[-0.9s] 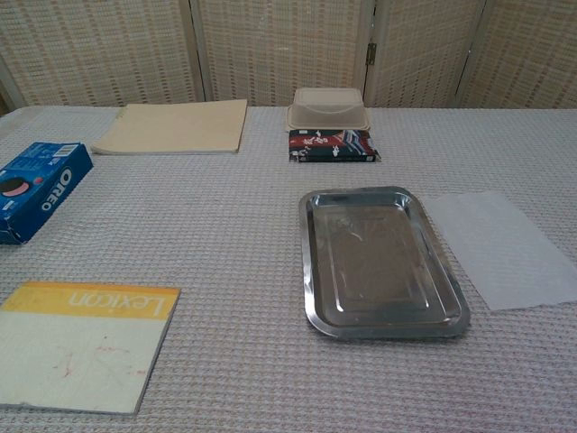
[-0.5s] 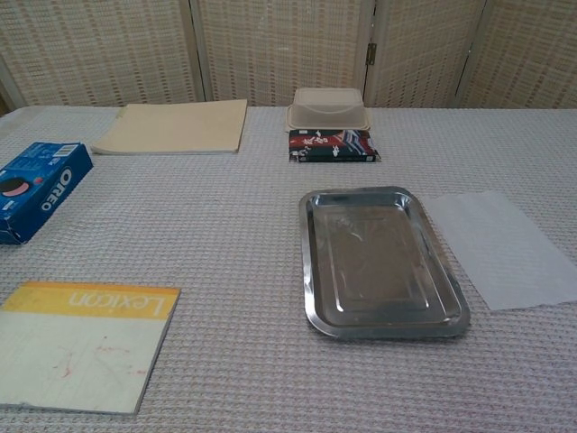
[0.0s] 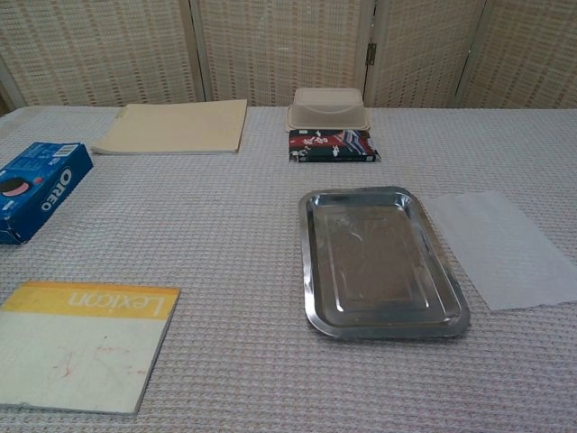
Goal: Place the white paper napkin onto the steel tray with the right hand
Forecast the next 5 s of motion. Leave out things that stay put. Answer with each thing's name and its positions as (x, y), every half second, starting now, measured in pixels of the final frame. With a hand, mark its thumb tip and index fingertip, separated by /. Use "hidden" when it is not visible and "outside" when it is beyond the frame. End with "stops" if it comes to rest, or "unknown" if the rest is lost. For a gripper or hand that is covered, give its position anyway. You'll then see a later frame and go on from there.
white paper napkin: (500, 247) (500, 247) (500, 247) (501, 248) (511, 254) (517, 251) (516, 236) (501, 187) (456, 141) (406, 212) (384, 244)
right robot hand: outside outside (575, 315)/(546, 265) (570, 311)/(527, 265) (560, 299)/(542, 277) (565, 285)/(561, 276) (570, 263)/(569, 255) (556, 189)/(559, 182) (498, 145)/(502, 133) (440, 234)/(439, 224) (420, 283)/(412, 264)

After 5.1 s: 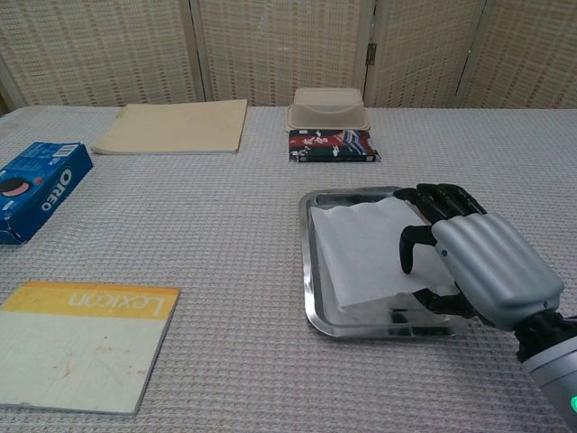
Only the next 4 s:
white paper napkin: (380, 250) (378, 262) (377, 262) (369, 252) (373, 253) (374, 257) (375, 262) stops
right robot hand: (416, 293)/(407, 272) (410, 311)/(371, 211) (405, 312)/(361, 225) (389, 301)/(357, 231) (394, 299)/(354, 221) (398, 300)/(353, 218) (400, 299)/(355, 211) (439, 267)/(402, 163) (575, 248)/(573, 143)

